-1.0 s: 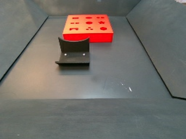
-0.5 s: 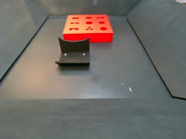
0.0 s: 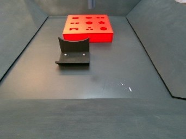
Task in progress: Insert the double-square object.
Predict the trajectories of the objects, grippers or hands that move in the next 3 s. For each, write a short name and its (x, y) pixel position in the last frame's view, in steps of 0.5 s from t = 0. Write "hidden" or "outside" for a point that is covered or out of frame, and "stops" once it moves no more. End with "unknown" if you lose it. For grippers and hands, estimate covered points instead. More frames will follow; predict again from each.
blue-grey double-square peg: (92, 4) (89, 5) (84, 6) (81, 7) (79, 8) (75, 9) (73, 11)

